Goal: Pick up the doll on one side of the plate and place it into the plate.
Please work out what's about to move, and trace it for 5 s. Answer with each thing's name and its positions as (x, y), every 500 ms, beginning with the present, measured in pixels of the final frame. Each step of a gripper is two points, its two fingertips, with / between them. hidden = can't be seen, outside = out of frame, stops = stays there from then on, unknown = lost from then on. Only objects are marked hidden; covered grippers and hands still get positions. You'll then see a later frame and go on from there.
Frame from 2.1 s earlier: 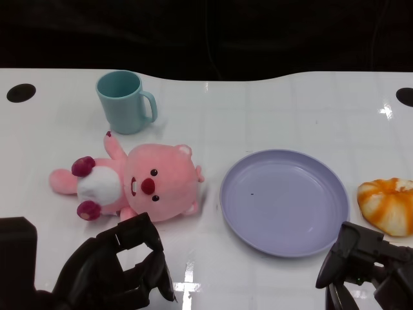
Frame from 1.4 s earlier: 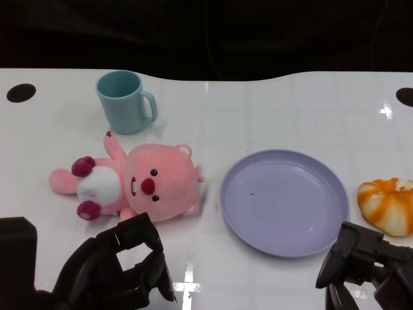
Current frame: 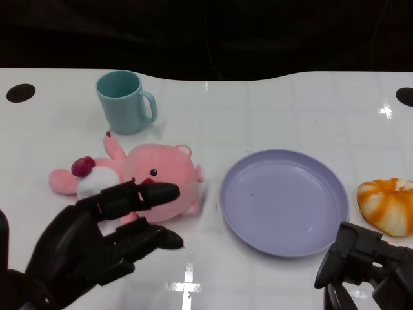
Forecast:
left gripper: (183, 244)/(179, 191) (160, 229)/(168, 159) (145, 223)/(153, 149) (131, 219)/(139, 140) (121, 216)/(130, 141) (116, 216)/(127, 149) (114, 213)/(124, 155) (113, 209)/(122, 160) (111, 208)/(120, 165) (111, 213)/(123, 168) (114, 204)/(127, 154)

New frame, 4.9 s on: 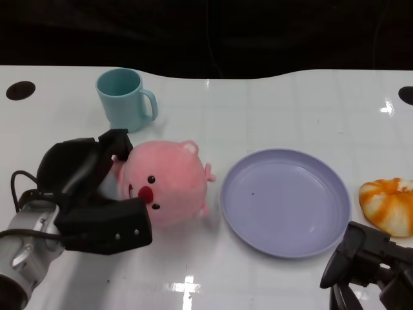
pink plush doll: (135, 181) (159, 162) (212, 151) (260, 162) (276, 177) (285, 192) (286, 199) stops
left gripper: (111, 207)/(125, 157) (133, 187)/(146, 136) (188, 176)/(201, 124) (237, 186)/(249, 134) (253, 200)/(266, 147) (261, 209)/(282, 150) (260, 206)/(279, 135) (245, 196)/(259, 116) (216, 193)/(230, 118) (196, 210)/(207, 145) (184, 247)/(188, 190)
right gripper: (334, 309)/(322, 287) (332, 309)/(319, 287) (327, 309)/(313, 290) (321, 309)/(306, 295) (320, 309)/(304, 294) (319, 309)/(303, 294) (320, 309)/(305, 292) (327, 309)/(313, 285) (328, 309)/(314, 281) (327, 308)/(313, 278) (326, 307)/(313, 277)

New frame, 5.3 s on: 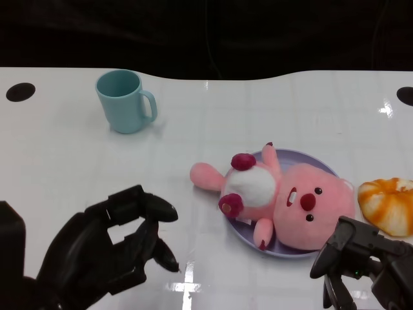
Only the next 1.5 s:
left gripper: (177, 270)/(176, 217) (169, 289)/(169, 232) (169, 296)/(170, 239) (168, 298)/(170, 241)

